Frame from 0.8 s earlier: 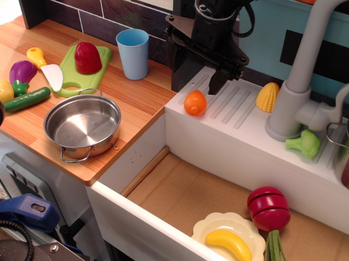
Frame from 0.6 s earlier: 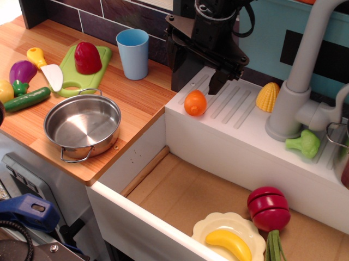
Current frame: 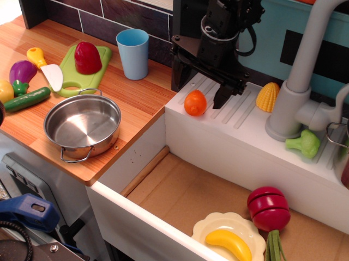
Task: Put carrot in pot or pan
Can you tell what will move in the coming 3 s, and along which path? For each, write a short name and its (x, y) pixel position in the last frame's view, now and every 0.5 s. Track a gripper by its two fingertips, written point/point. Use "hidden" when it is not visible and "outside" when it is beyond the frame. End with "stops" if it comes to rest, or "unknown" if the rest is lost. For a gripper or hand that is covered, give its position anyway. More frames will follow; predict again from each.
orange toy carrot: (195, 103) (195, 103) (195, 103) (196, 103) (188, 100) (179, 97) (174, 95)
black robot gripper: (179, 89)/(216, 108) (184, 88)/(220, 107) (182, 90)/(216, 110) (180, 93)/(211, 112) (173, 93)/(202, 111) (165, 92)/(192, 110) (160, 91)/(186, 109)

